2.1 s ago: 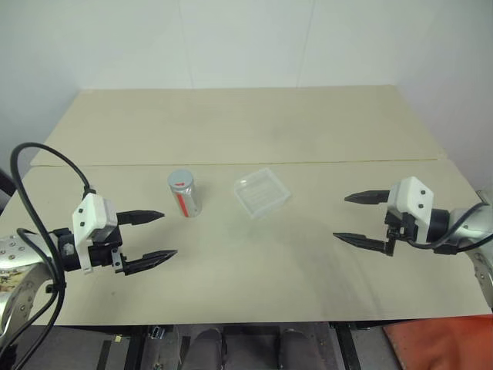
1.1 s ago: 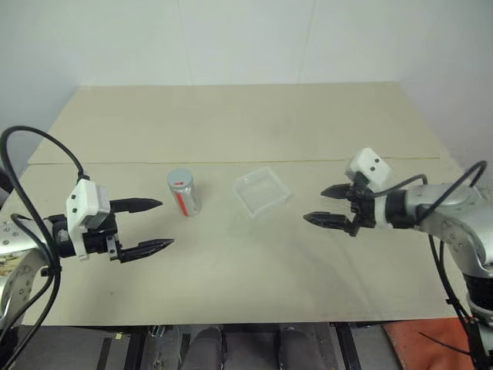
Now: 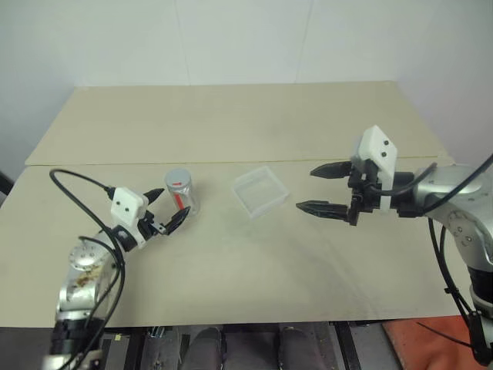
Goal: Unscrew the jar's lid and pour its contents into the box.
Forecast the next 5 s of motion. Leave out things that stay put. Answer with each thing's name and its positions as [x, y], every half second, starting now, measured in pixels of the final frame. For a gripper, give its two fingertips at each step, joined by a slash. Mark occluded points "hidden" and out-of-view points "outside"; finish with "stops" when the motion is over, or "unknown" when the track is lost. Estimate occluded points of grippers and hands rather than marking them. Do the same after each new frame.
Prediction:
silver jar with red stripe: [186, 195] [186, 195] [186, 195] [186, 195] [188, 193] [198, 190] [224, 190] [238, 191] [238, 193] [240, 205] [240, 217]
grey lid with red arrow: [181, 179] [181, 179] [181, 179] [181, 179] [185, 177] [195, 172] [220, 165] [236, 165] [236, 169] [240, 185] [239, 196]
left gripper: [164, 189]/[190, 207] [164, 195]/[193, 208] [166, 195]/[199, 203] [172, 190]/[204, 197] [178, 186]/[206, 191] [188, 183]/[209, 188] [222, 179]/[236, 193] [236, 180]/[249, 196] [237, 183]/[248, 200] [241, 195]/[250, 216] [240, 203]/[248, 227]
right gripper: [310, 173]/[296, 205] [311, 174]/[297, 207] [311, 175]/[299, 210] [311, 170]/[298, 210] [310, 173]/[297, 209] [298, 167]/[284, 201] [257, 142]/[241, 176] [235, 144]/[219, 175] [230, 156]/[220, 181] [229, 171]/[229, 201] [220, 183]/[231, 218]

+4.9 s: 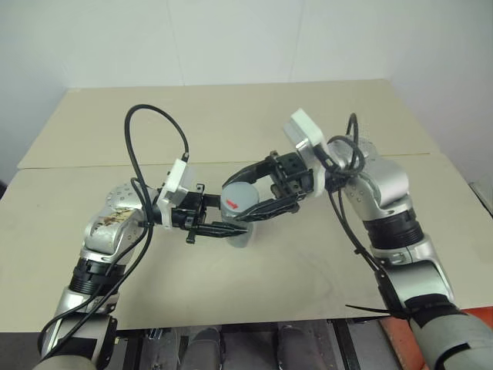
silver jar with red stripe: [240, 220] [241, 206] [210, 181] [220, 167] [222, 169] [218, 173] [226, 198] [230, 213] [228, 205] [220, 184] [219, 172]
grey lid with red arrow: [240, 199] [239, 183] [206, 160] [218, 146] [219, 148] [215, 152] [222, 176] [227, 190] [224, 181] [216, 162] [215, 152]
left gripper: [240, 205]/[248, 230] [240, 194]/[249, 217] [206, 170]/[223, 183] [213, 159]/[231, 171] [215, 159]/[233, 172] [212, 165]/[230, 178] [226, 187]/[237, 207] [230, 199]/[240, 224] [228, 192]/[238, 214] [217, 175]/[232, 189] [213, 163]/[230, 177]
right gripper: [223, 186]/[235, 218] [209, 174]/[214, 216] [247, 138]/[232, 171] [237, 128]/[208, 151] [229, 132]/[202, 154] [216, 140]/[197, 160] [215, 159]/[212, 191] [214, 174]/[220, 207] [214, 160]/[212, 199] [231, 138]/[216, 173] [225, 126]/[198, 157]

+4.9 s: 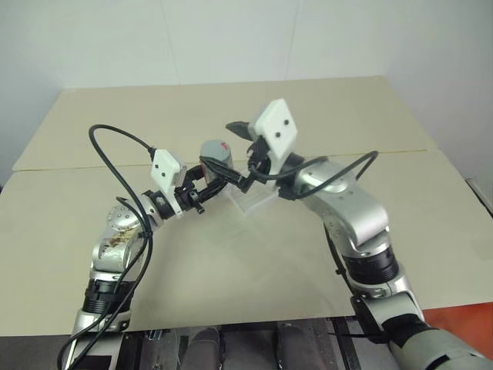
grey lid with red arrow: [216, 152] [215, 151] [214, 152] [209, 151] [205, 150] [206, 150] [208, 148] [208, 150] stops
right gripper: [226, 126]/[200, 157] [223, 128]/[194, 156] [231, 132]/[205, 159] [245, 130]/[218, 158] [252, 134]/[226, 162] [229, 131]/[200, 160] [220, 129]/[193, 156] [220, 130]/[192, 159] [227, 136]/[200, 163] [225, 138]/[200, 166] [221, 138]/[197, 168]

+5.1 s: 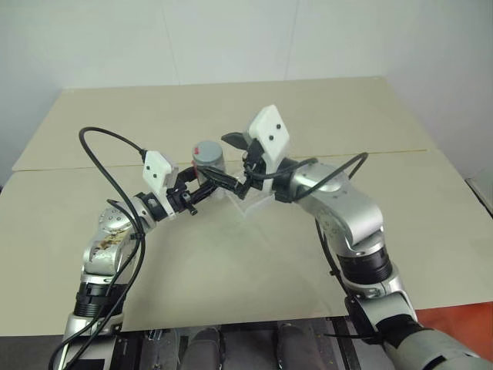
silver jar with red stripe: [211, 173] [212, 175] [212, 176] [213, 177] [215, 177] [216, 178] [216, 180] [215, 181] [213, 197] [211, 201] [203, 185]
grey lid with red arrow: [207, 153] [209, 154] [209, 155] [210, 156] [212, 157] [213, 157] [213, 160] [212, 160] [215, 149] [218, 140] [296, 146]
left gripper: [205, 164]/[223, 177] [206, 166]/[223, 179] [206, 167]/[223, 180] [208, 168]/[225, 181] [210, 169]/[227, 182] [211, 170]/[229, 183] [211, 172]/[228, 184] [210, 173]/[226, 186] [209, 189]/[224, 203] [208, 193]/[222, 208] [200, 179]/[216, 191]
right gripper: [221, 138]/[196, 167] [223, 133]/[197, 161] [228, 137]/[203, 165] [224, 137]/[199, 164] [220, 137]/[195, 164] [216, 138]/[192, 164] [212, 143]/[194, 163] [210, 145]/[193, 164] [213, 133]/[195, 153] [216, 123]/[199, 144] [300, 132]/[279, 143]

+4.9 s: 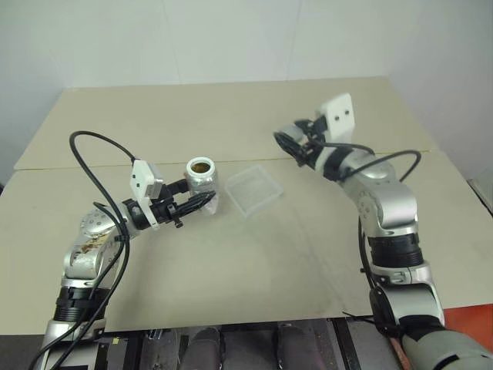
silver jar with red stripe: [203, 186] [203, 180] [213, 160] [223, 139] [250, 133] [259, 149] [247, 128] [215, 118] [197, 91] [193, 157] [194, 175]
grey lid with red arrow: [291, 136] [317, 183] stops
left gripper: [200, 180]/[216, 193] [199, 174]/[215, 187] [210, 153]/[223, 159] [221, 132]/[232, 131] [253, 132]/[262, 129] [262, 147]/[272, 148] [248, 126]/[257, 121] [208, 113]/[224, 126] [192, 86]/[210, 95] [186, 153]/[205, 157] [183, 173]/[210, 180]
right gripper: [294, 123]/[273, 134] [322, 170]/[301, 180] [317, 162]/[298, 179] [313, 154]/[294, 178] [310, 149]/[291, 175] [310, 147]/[290, 173] [307, 154]/[290, 182] [310, 161]/[298, 187] stops

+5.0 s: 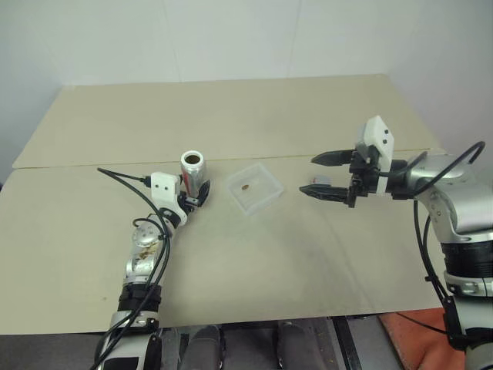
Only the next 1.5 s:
left gripper: [183, 173]/[210, 180] [170, 198]/[199, 210] [153, 187]/[169, 222] [166, 180]/[177, 218]
right gripper: [310, 161]/[299, 188] [309, 168]/[298, 196] [315, 173]/[304, 202] [321, 177]/[310, 205]

